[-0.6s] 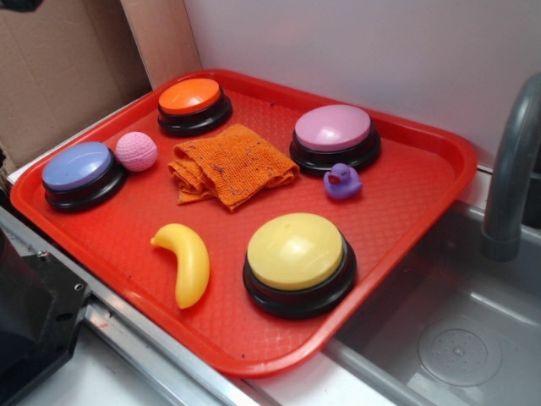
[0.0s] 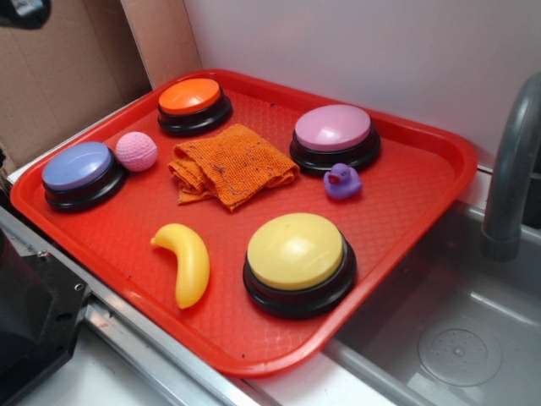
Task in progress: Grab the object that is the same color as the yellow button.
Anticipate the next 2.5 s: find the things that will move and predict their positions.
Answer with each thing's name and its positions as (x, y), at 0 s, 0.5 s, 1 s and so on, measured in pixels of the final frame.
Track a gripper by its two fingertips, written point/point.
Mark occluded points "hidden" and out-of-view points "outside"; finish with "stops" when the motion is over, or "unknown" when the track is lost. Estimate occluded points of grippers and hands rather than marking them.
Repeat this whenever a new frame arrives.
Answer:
yellow toy banana: (188, 261) (188, 261) (188, 261) (191, 259) (195, 255) (195, 249)
robot's right gripper: outside/(36, 27) (17, 111)/(92, 100) (93, 210)/(169, 190) (151, 261)/(221, 237) (197, 267)/(256, 245) (192, 245)/(235, 232)

